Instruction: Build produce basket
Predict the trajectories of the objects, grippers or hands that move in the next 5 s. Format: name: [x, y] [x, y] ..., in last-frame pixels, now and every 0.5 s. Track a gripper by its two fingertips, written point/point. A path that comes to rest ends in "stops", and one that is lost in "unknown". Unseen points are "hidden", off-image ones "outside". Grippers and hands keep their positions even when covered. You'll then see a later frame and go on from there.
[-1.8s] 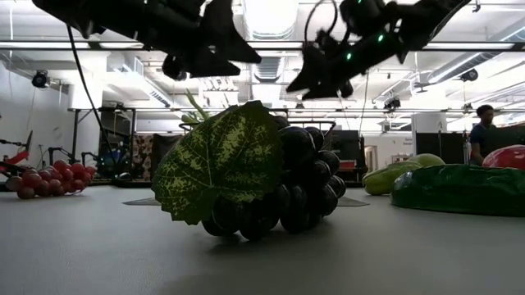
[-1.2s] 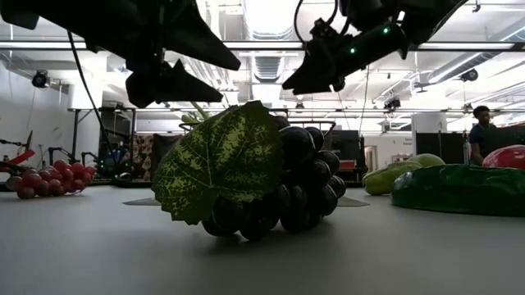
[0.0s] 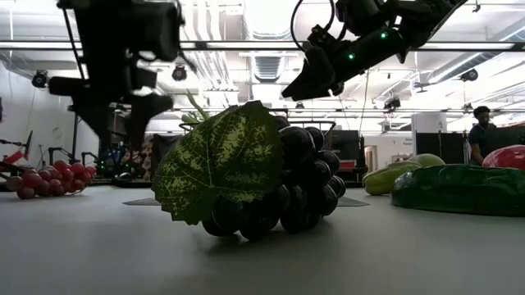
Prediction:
red grape bunch: [52, 180] [52, 180] [53, 181] [80, 170] [107, 159] [135, 144] [166, 116] [208, 89] [255, 47] [239, 120] hidden
robot's left gripper: [108, 141]/[135, 148] [52, 166]/[81, 179] [49, 180]/[78, 194] [51, 181]/[64, 188] [80, 175]/[81, 176] [146, 126]/[146, 126] [166, 102]/[166, 102] [213, 74]/[213, 74] [253, 30]/[253, 30] [232, 107]/[232, 107] [230, 108]/[233, 108]
robot's right gripper: [284, 94]/[293, 97] [285, 97]/[293, 99] [287, 101]/[295, 103] [289, 105]/[297, 107] [289, 106]/[297, 108] [291, 110]/[299, 111] [292, 110]/[299, 112] [294, 104]/[301, 105] [313, 77]/[317, 82] [327, 70]/[331, 77] [323, 76]/[328, 83]

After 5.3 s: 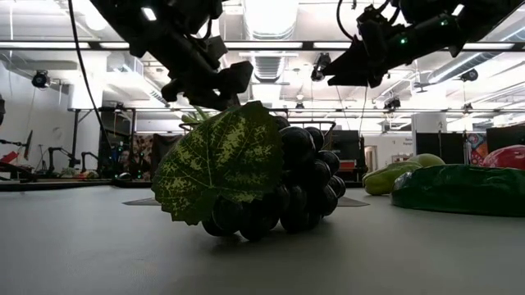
light green gourd: [393, 178] [393, 178] [393, 178] [393, 178] [393, 178] [393, 178] [393, 178] [393, 178] [389, 179] [371, 143] [331, 87]
robot's left gripper: [226, 108]/[237, 107] [229, 80]/[239, 80] [217, 51]/[225, 50] [222, 56]/[226, 55] [225, 59]/[227, 59] [226, 56]/[229, 55] [226, 56]/[229, 56] [226, 57]/[228, 56] [225, 59]/[227, 58] [224, 59]/[227, 59] [222, 50]/[225, 49]
robot's right gripper: [323, 72]/[328, 81] [324, 64]/[329, 76] [325, 58]/[331, 72] [323, 46]/[328, 67] [342, 58]/[354, 77] [353, 104]/[371, 115] [385, 143]/[387, 146] [396, 161]/[391, 159] [399, 177]/[394, 174] [383, 152]/[381, 151] [327, 73]/[333, 76]

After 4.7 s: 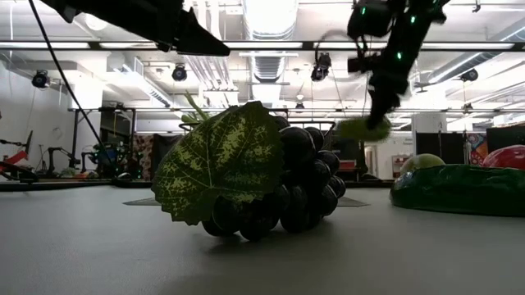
light green gourd: [363, 129] [310, 60] [296, 70] [291, 92] [292, 100] hidden hidden hidden hidden hidden hidden
robot's left gripper: [224, 53]/[227, 52] [223, 46]/[227, 45] [224, 45]/[227, 43] [224, 45]/[227, 43] [224, 45]/[227, 43] [232, 9]/outside [240, 12]/outside [240, 10]/outside [240, 9]/outside [240, 2]/outside [240, 3]/outside
robot's right gripper: [368, 124]/[369, 121] [310, 58]/[316, 66] [296, 72]/[302, 80] [291, 88]/[297, 94] [294, 110]/[305, 117] [303, 53]/[308, 63] [313, 25]/[311, 33] [392, 23]/[390, 26] [415, 68]/[415, 68] [490, 99]/[483, 104] [470, 126]/[448, 144]

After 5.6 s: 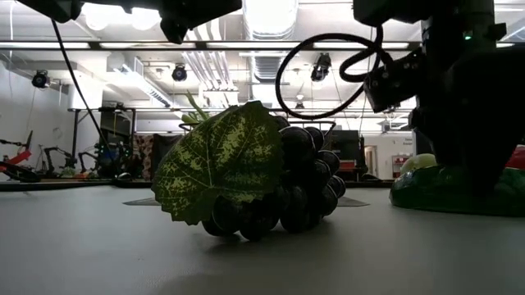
watermelon slice: [466, 190] [444, 161] [421, 131] [347, 29] [289, 31] [244, 95] hidden hidden hidden hidden hidden
robot's left gripper: [240, 4]/outside [240, 4]/outside [240, 5]/outside outside outside outside outside outside outside outside outside
robot's right gripper: [484, 195]/[457, 191] [458, 202]/[444, 197] [428, 141]/[417, 144] outside [283, 5]/[287, 16] [239, 84]/[247, 89] [217, 115]/[228, 117] [217, 112]/[235, 115] [236, 81]/[250, 85] [293, 35]/[287, 47] [354, 6]/[328, 23]

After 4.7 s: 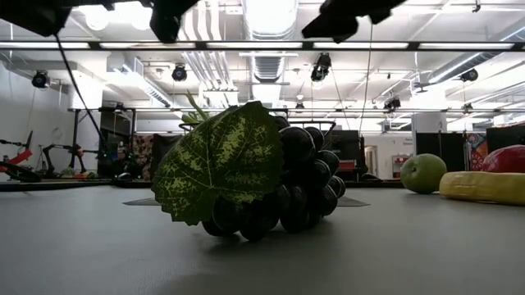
dark grape bunch with leaf: [253, 174] [253, 174] [253, 174] [253, 174] [253, 174] [253, 174] [254, 173] [261, 172] [267, 142] [264, 94] [263, 83]
robot's left gripper: outside outside outside [296, 80]/[310, 50] [204, 86]/[220, 68] [240, 80]/[258, 62] [245, 132]/[304, 80] [266, 185]/[312, 138] [276, 147]/[285, 136] [268, 58]/[269, 56] [265, 76]/[266, 75]
robot's right gripper: [324, 16]/[307, 32] [362, 11]/[333, 26] outside [353, 21]/[330, 32] [353, 20]/[330, 32] [353, 22]/[330, 34] [349, 13]/[327, 27] [345, 15]/[325, 29] [344, 20]/[326, 30] [364, 1]/[344, 15] [367, 10]/[346, 22]

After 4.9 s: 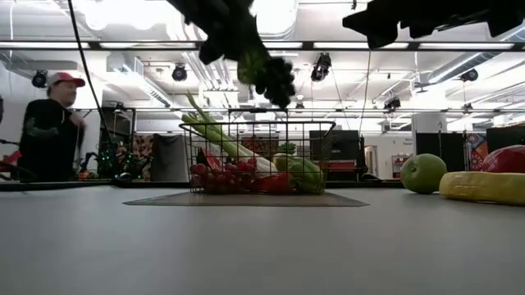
dark grape bunch with leaf: [267, 77] [247, 105] [236, 118] [231, 122] [231, 122] [236, 133] [243, 148] [248, 159] stops
robot's left gripper: [268, 66]/[269, 65] [246, 101]/[247, 100] [235, 110]/[236, 110] [230, 110]/[231, 110] [229, 110]/[230, 110] [223, 118]/[227, 118] [225, 112]/[230, 112] [240, 78]/[245, 76] [246, 67]/[251, 64] [247, 63]/[252, 60] [255, 45]/[259, 40]
robot's right gripper: [367, 8]/[346, 20] [367, 13]/[346, 25] [366, 17]/[346, 29] [366, 18]/[346, 30] [366, 17]/[346, 30] [366, 17]/[346, 30] [367, 20]/[347, 32] [368, 23]/[348, 35] [368, 24]/[348, 36] [368, 23]/[348, 36] [367, 31]/[349, 44]

